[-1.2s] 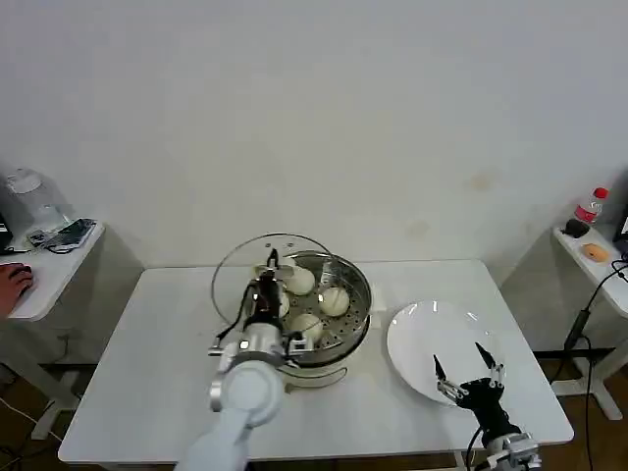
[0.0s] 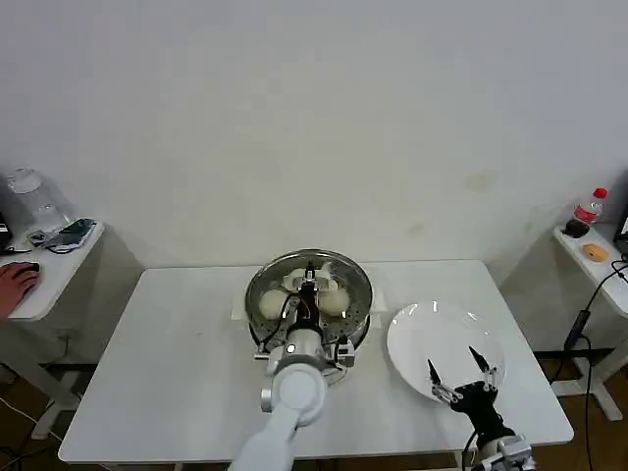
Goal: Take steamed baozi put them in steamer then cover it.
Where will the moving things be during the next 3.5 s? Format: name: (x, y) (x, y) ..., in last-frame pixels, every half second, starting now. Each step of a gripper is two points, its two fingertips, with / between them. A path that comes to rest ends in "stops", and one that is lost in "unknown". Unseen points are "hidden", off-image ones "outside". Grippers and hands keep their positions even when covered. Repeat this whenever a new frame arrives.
robot's left gripper: (319, 268)/(319, 268) (317, 269)/(317, 269) (315, 256)/(317, 281) (312, 260)/(316, 285) (267, 270)/(285, 296) (173, 308)/(219, 318) (139, 371)/(185, 368) (140, 394)/(185, 390)
robot's right gripper: (431, 355)/(467, 344) (430, 357)/(465, 346) (426, 358)/(461, 347) (425, 359)/(460, 348) (423, 361)/(457, 350) (415, 368)/(449, 355) (408, 373)/(441, 359) (398, 376)/(431, 361)

